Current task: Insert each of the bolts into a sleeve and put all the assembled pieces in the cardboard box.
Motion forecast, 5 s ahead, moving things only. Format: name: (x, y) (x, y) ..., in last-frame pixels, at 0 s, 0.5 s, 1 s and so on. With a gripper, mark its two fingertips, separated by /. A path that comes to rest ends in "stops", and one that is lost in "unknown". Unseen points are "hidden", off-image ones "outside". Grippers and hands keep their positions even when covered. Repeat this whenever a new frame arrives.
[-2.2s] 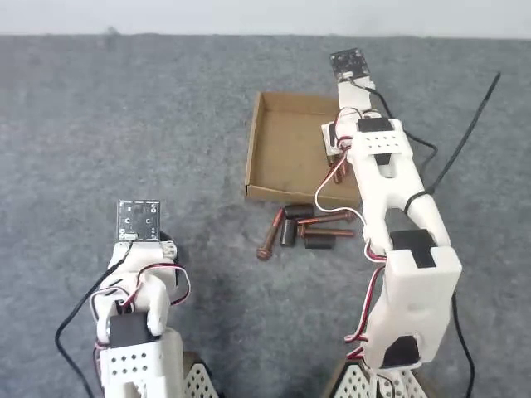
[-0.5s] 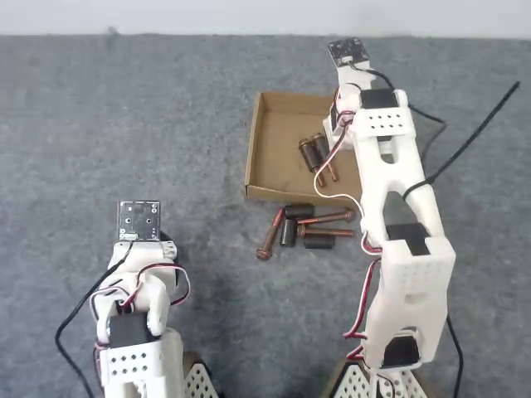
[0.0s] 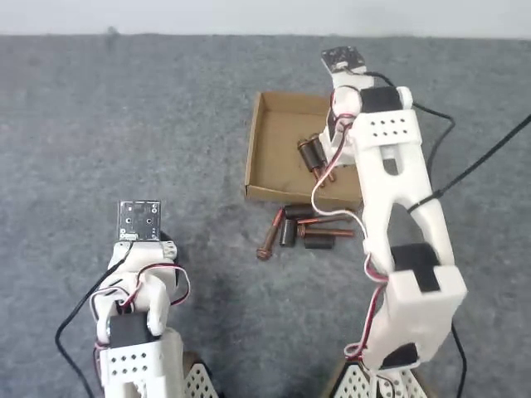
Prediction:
left gripper: (154, 231)/(160, 231) (154, 231)/(160, 231) (154, 231)/(160, 231) (154, 231)/(160, 231) (154, 231)/(160, 231) (154, 231)/(160, 231) (154, 231)/(160, 231) (154, 231)/(160, 231) (154, 231)/(160, 231) (158, 230)/(164, 230) (172, 223)/(178, 223)
right gripper: (331, 153)/(353, 148) (305, 202)/(327, 196) (286, 230)/(308, 222) (278, 235)/(301, 227) (277, 236)/(300, 229) (277, 236)/(298, 231) (280, 237)/(298, 233) (284, 241)/(300, 237) (318, 223)/(334, 221) (373, 211)/(389, 214) (402, 215)/(418, 219)

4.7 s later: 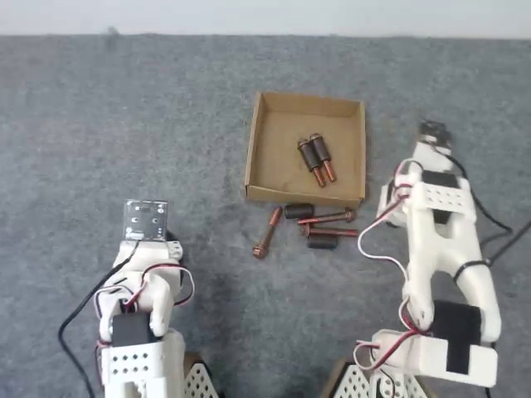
copper bolt: (267, 234) (267, 234) (267, 234) (267, 234) hidden hidden (253, 225) (254, 224) (248, 221) (236, 214) (222, 205)
left gripper: (160, 230)/(166, 230) (181, 218)/(188, 218) (209, 211)/(216, 213) (236, 229)/(254, 234) (260, 239)/(285, 245) (249, 235)/(271, 239) (241, 228)/(253, 230) (244, 227)/(254, 230) (238, 224)/(247, 225) (225, 215)/(233, 214) (211, 202)/(220, 198)

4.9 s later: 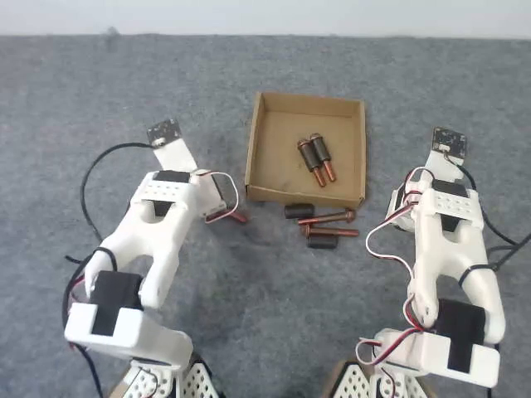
copper bolt: (224, 207) (213, 197) (213, 197) (213, 197) (213, 197) (213, 197) (205, 197) (202, 202) (189, 204) (182, 205) (182, 205)
black sleeve: hidden hidden hidden hidden hidden hidden hidden hidden hidden (416, 130) (422, 92)
left gripper: (212, 205)/(221, 201) (205, 190)/(215, 186) (202, 191)/(217, 184) (202, 192)/(218, 185) (202, 193)/(219, 186) (196, 186)/(212, 177) (195, 184)/(204, 181) (195, 188)/(204, 187) (182, 190)/(191, 188) (176, 191)/(185, 190) (175, 192)/(184, 191)
right gripper: (404, 216)/(420, 220) (404, 216)/(420, 220) (404, 216)/(420, 220) (404, 216)/(420, 220) (404, 216)/(420, 220) (404, 216)/(420, 220) (404, 216)/(420, 220) (404, 216)/(420, 220) (405, 205)/(421, 209) (407, 145)/(423, 149) (412, 91)/(429, 96)

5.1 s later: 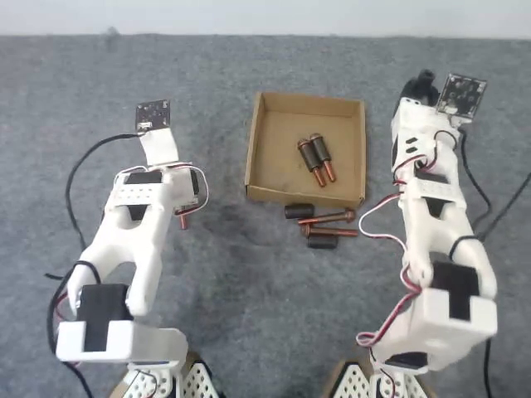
copper bolt: (182, 205) (182, 204) (182, 201) (182, 201) (183, 197) (190, 196) (203, 159) (219, 149) (229, 148) (238, 153) (242, 164)
black sleeve: (423, 82) (409, 76) (383, 117) (353, 150) (295, 184) (269, 207) (263, 220) (263, 220) (263, 221) (258, 224) (252, 228)
left gripper: (175, 192)/(184, 191) (175, 191)/(184, 190) (175, 188)/(184, 187) (175, 188)/(184, 187) (176, 184)/(185, 183) (184, 182)/(193, 182) (197, 148)/(207, 148) (213, 138)/(223, 138) (223, 137)/(233, 138) (232, 143)/(242, 144) (236, 154)/(247, 155)
right gripper: (413, 81)/(431, 86) (400, 73)/(419, 76) (374, 115)/(394, 117) (344, 149)/(363, 148) (285, 187)/(304, 181) (261, 211)/(278, 203) (255, 223)/(272, 215) (255, 224)/(272, 215) (254, 224)/(272, 216) (250, 228)/(267, 219) (245, 232)/(261, 223)

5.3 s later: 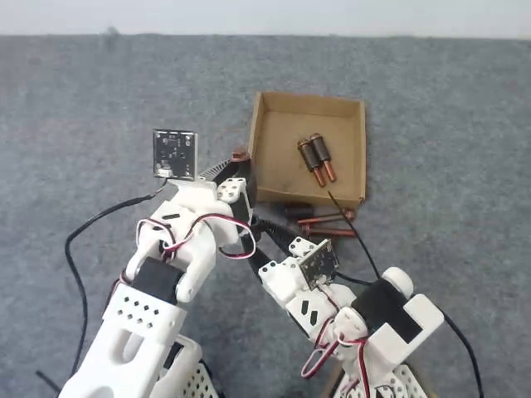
copper bolt: (241, 171) (240, 186) (249, 185) (244, 182) (242, 189) (243, 191) (232, 186) (234, 187) (238, 191) (243, 195) (247, 208)
left gripper: (235, 161)/(246, 162) (233, 176)/(244, 177) (244, 175)/(254, 177) (238, 171)/(248, 172) (235, 178)/(246, 180) (236, 180)/(247, 183) (225, 174)/(236, 176) (226, 176)/(237, 178) (231, 180)/(242, 182) (236, 184)/(246, 186) (240, 197)/(251, 199)

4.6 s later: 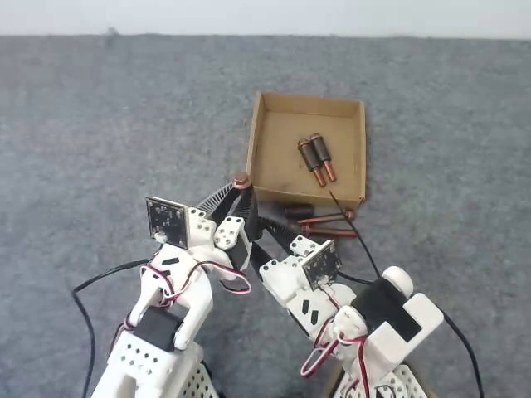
copper bolt: (244, 196) (248, 211) (249, 212) (260, 222) (264, 220) (268, 218) (277, 211) (287, 203) (297, 196) (311, 177) (325, 156)
black sleeve: (253, 226) (253, 226) (253, 226) (260, 222) (263, 220) (267, 217) (276, 210) (286, 201) (296, 193) (309, 173) (323, 151)
left gripper: (236, 185)/(247, 187) (241, 200)/(252, 202) (241, 201)/(252, 203) (230, 189)/(257, 194) (202, 186)/(219, 188) (174, 182)/(182, 183) (163, 195)/(169, 195) (157, 212)/(163, 212) (151, 230)/(156, 230) stops
right gripper: (246, 231)/(262, 221) (246, 231)/(262, 221) (246, 231)/(262, 221) (252, 226)/(269, 217) (256, 224)/(273, 215) (260, 221)/(276, 212) (268, 214)/(285, 205) (278, 207)/(295, 198) (288, 199)/(304, 191) (301, 179)/(318, 172) (315, 156)/(332, 150)

